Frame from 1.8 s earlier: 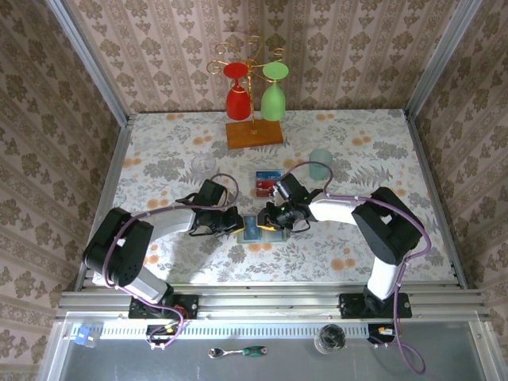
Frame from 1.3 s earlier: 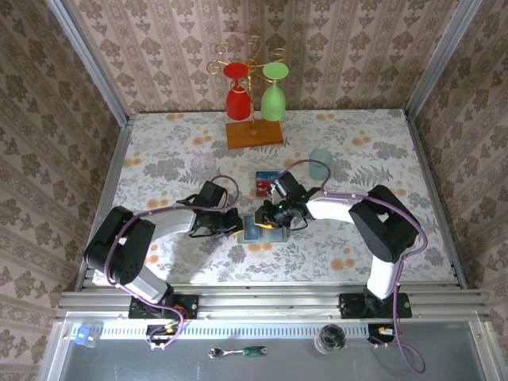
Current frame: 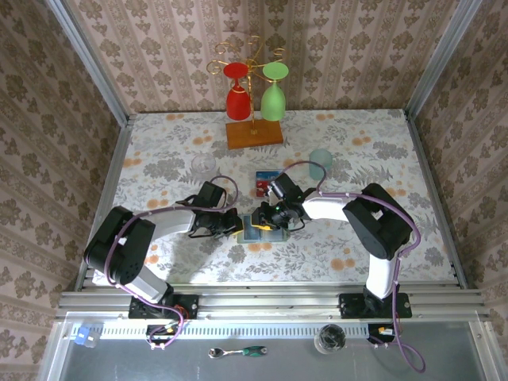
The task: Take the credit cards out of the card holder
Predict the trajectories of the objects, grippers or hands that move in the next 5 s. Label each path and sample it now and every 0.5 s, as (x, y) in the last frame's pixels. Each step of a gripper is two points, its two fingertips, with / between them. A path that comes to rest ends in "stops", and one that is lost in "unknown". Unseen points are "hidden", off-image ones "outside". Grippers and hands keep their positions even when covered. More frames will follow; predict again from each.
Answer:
blue credit card: (252, 228) (252, 228) (252, 228) (252, 228) (252, 228) (252, 228) (252, 228) (252, 228) (253, 228) (255, 227) (262, 225)
robot's right gripper: (253, 224)/(259, 226) (257, 225)/(263, 226) (256, 222)/(262, 224) (256, 222)/(262, 224) (257, 224)/(263, 226) (257, 224)/(263, 226) (257, 225)/(263, 227) (258, 225)/(262, 227) (260, 225)/(262, 226) (262, 224)/(263, 225) (268, 221)/(269, 221)

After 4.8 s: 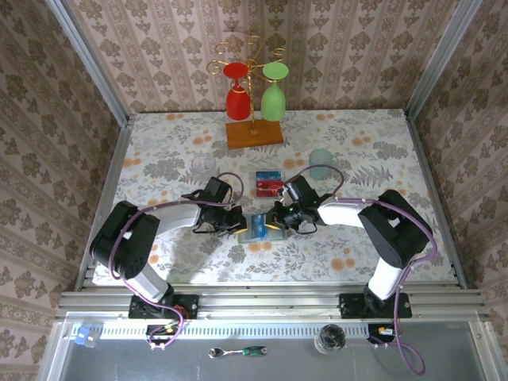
blue credit card: (259, 225) (266, 225) (272, 220) (277, 206) (278, 190) (272, 173) (269, 170) (269, 175) stops
robot's left gripper: (245, 228)/(246, 228) (246, 227)/(246, 227) (246, 227)/(246, 227) (245, 224)/(246, 224) (241, 221)/(241, 221) (233, 223)/(233, 223) (231, 222)/(231, 222) (231, 223)/(231, 223) (234, 224)/(234, 224) (241, 226)/(241, 226) (241, 228)/(242, 228)
robot's right gripper: (266, 222)/(267, 223) (271, 221)/(272, 221) (277, 216)/(277, 216) (282, 203)/(282, 203) (280, 186)/(280, 186) (274, 167)/(274, 167) (271, 165)/(271, 165) (270, 167)/(271, 163) (273, 174)/(275, 169) (266, 192)/(270, 188) (263, 200)/(267, 197)

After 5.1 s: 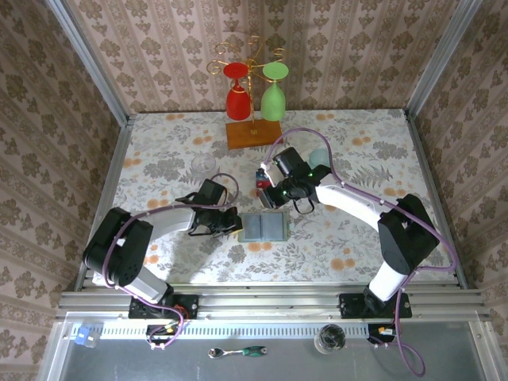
robot's left gripper: (241, 228)/(241, 228) (241, 232)/(241, 232) (241, 230)/(241, 230) (241, 227)/(241, 227) (240, 228)/(240, 228) (240, 228)/(240, 228) (239, 228)/(240, 228) (239, 228)/(239, 228) (238, 227)/(238, 227) (243, 221)/(244, 220) (246, 223)/(251, 220)
robot's right gripper: (262, 200)/(267, 197) (260, 204)/(265, 202) (256, 211)/(261, 211) (252, 213)/(256, 213) (249, 220)/(256, 221) (248, 224)/(253, 225) (249, 226)/(255, 227) (253, 225)/(259, 226) (257, 225)/(262, 226) stops

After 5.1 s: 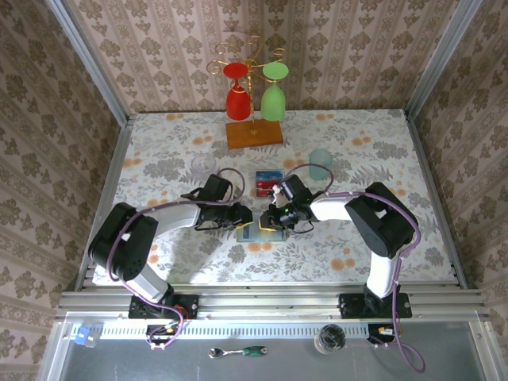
robot's left gripper: (247, 223)/(252, 220) (249, 223)/(254, 220) (247, 225)/(253, 222) (249, 225)/(254, 222) (251, 225)/(254, 224) (254, 221)/(258, 220) (263, 218)/(267, 217) (270, 221)/(275, 219) (273, 218)/(279, 215) (268, 213)/(273, 211) (254, 219)/(258, 217)
robot's right gripper: (260, 226)/(262, 226) (260, 226)/(262, 227) (260, 226)/(261, 227) (260, 227)/(261, 227) (260, 226)/(261, 227) (261, 219)/(264, 220) (272, 212)/(275, 213) (280, 212)/(283, 213) (282, 213)/(287, 215) (281, 215)/(286, 216) (269, 215)/(274, 216)

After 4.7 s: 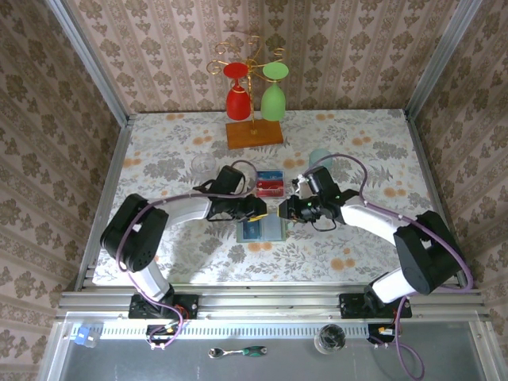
robot's left gripper: (262, 215)/(267, 213) (249, 221)/(253, 219) (244, 225)/(246, 224) (243, 227)/(244, 227) (244, 227)/(244, 227) (244, 227)/(244, 227) (244, 227)/(244, 227) (243, 227)/(243, 227) (240, 225)/(240, 225) stops
robot's right gripper: (278, 214)/(282, 215) (264, 216)/(268, 217) (257, 221)/(261, 222) (256, 222)/(261, 223) stops

